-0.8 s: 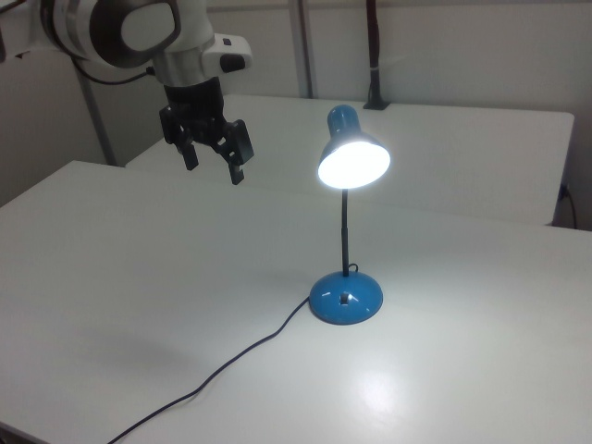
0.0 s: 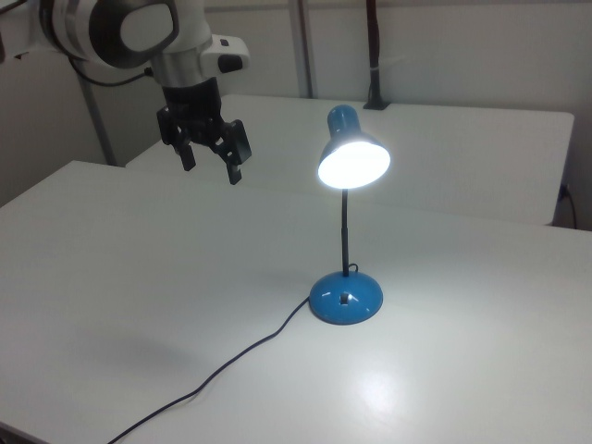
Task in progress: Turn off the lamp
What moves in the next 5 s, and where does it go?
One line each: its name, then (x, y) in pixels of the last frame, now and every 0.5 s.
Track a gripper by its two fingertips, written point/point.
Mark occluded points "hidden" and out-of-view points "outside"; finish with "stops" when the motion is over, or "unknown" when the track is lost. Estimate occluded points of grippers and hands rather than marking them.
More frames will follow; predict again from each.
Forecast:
gripper: (236, 181)/(194, 169) (248, 203)/(194, 208) (259, 254)/(230, 256) (291, 281)/(291, 281) (327, 288)/(327, 288) (339, 298)/(339, 298) (349, 304)/(348, 304) (351, 307)/(351, 307) (343, 320)/(343, 320) (311, 310)/(301, 308) (297, 264)/(246, 256)

